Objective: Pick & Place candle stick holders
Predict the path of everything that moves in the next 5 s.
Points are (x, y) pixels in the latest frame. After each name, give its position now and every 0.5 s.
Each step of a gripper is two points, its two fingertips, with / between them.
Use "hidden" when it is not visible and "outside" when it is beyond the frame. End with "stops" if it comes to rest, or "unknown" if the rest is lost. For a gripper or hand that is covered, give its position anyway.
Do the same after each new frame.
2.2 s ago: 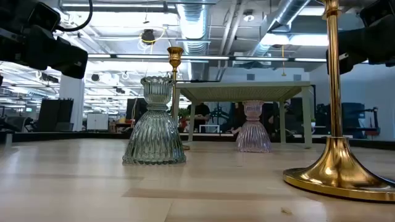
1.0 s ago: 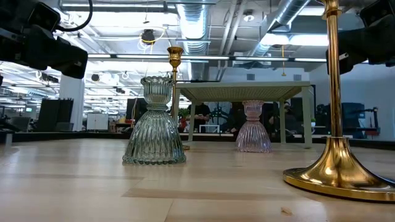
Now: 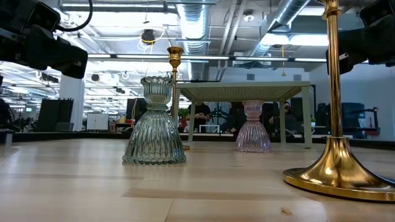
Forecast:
robot's left gripper: (86, 56)/(85, 56) (86, 56)/(85, 56) (86, 56)/(85, 56) (86, 56)/(85, 56) (86, 56)/(85, 56) (86, 56)/(85, 56) (86, 55)/(85, 55) (86, 55)/(85, 55) (86, 55)/(85, 55) (88, 47)/(87, 46) (105, 59)/(105, 59)
robot's right gripper: (337, 39)/(337, 39) (337, 39)/(337, 39) (337, 39)/(337, 39) (337, 39)/(337, 39) (337, 39)/(337, 39) (336, 39)/(336, 39) (336, 39)/(336, 39) (337, 39)/(337, 39) (337, 39)/(337, 39) (336, 39)/(336, 39) (326, 38)/(326, 38)

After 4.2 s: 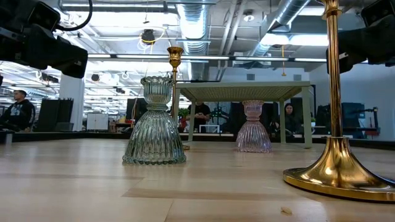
robot's left gripper: (86, 55)/(85, 55) (95, 52)/(94, 52) (112, 64)/(112, 64) (126, 70)/(126, 70) (150, 99)/(150, 99) (169, 106)/(169, 106) (176, 108)/(174, 107) (183, 100)/(182, 99) stops
robot's right gripper: (336, 39)/(336, 39) (330, 39)/(330, 39) (326, 36)/(326, 36) (321, 39)/(321, 39) (321, 33)/(321, 33) stops

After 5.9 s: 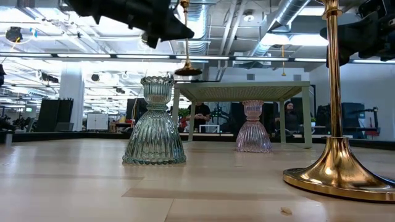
slender brass candlestick holder: (186, 35) (195, 46) (204, 58) (203, 62) stops
robot's left gripper: (194, 36)/(194, 36) (205, 47)/(206, 47) (209, 63)/(210, 63) (207, 67)/(208, 66) (208, 66)/(211, 65) (206, 67)/(213, 64) (195, 60)/(201, 57) (175, 56)/(176, 51) (160, 57)/(160, 57) (126, 48)/(126, 48) (122, 83)/(121, 83)

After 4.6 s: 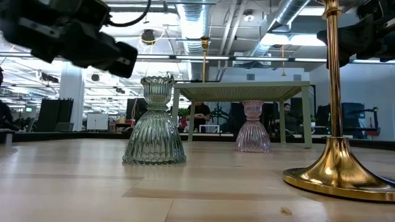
green ribbed glass candle holder: (155, 120) (155, 120) (155, 120) (155, 120) (155, 120) (154, 120) (154, 120) (157, 120) (160, 120) (164, 118) (175, 111)
robot's left gripper: (116, 52)/(115, 52) (124, 92)/(122, 91) (136, 114)/(123, 110) (144, 104)/(107, 100) (160, 99)/(127, 99) (176, 115)/(128, 113) (186, 104)/(140, 98) (191, 99)/(153, 92) (187, 103)/(159, 93) (181, 101)/(167, 96) (189, 100)/(180, 93)

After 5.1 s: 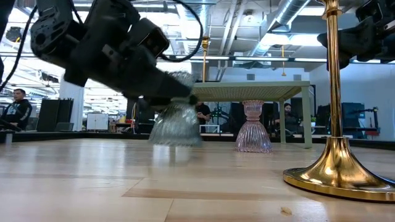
green ribbed glass candle holder: (177, 109) (199, 51) (214, 45) (224, 46) (227, 55) (229, 65) (232, 70) (234, 67) (235, 75) stops
robot's left gripper: (194, 95)/(186, 87) (206, 41)/(205, 31) (215, 33)/(218, 27) (236, 45)/(242, 41) (237, 59)/(242, 57) (233, 61)/(239, 58) (235, 63)/(241, 61) (236, 59)/(242, 56) (238, 71)/(244, 69) (238, 70)/(245, 68) (233, 62)/(244, 60)
robot's right gripper: (317, 39)/(317, 39) (317, 42)/(317, 42) (317, 42)/(317, 42) (317, 43)/(317, 43) (315, 45)/(315, 45) stops

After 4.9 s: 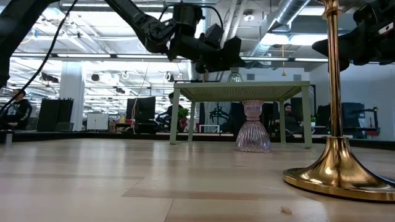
robot's left gripper: (235, 67)/(246, 64) (225, 56)/(235, 53) (210, 55)/(212, 53) (167, 41)/(167, 41) (155, 40)/(155, 40) stops
robot's right gripper: (312, 46)/(312, 46) (312, 47)/(312, 47) (311, 38)/(311, 38) (299, 40)/(299, 40) (262, 46)/(262, 46) (232, 62)/(232, 62) (233, 73)/(233, 73) (234, 72)/(234, 72) (234, 72)/(234, 72) (236, 75)/(236, 75) (221, 83)/(221, 83)

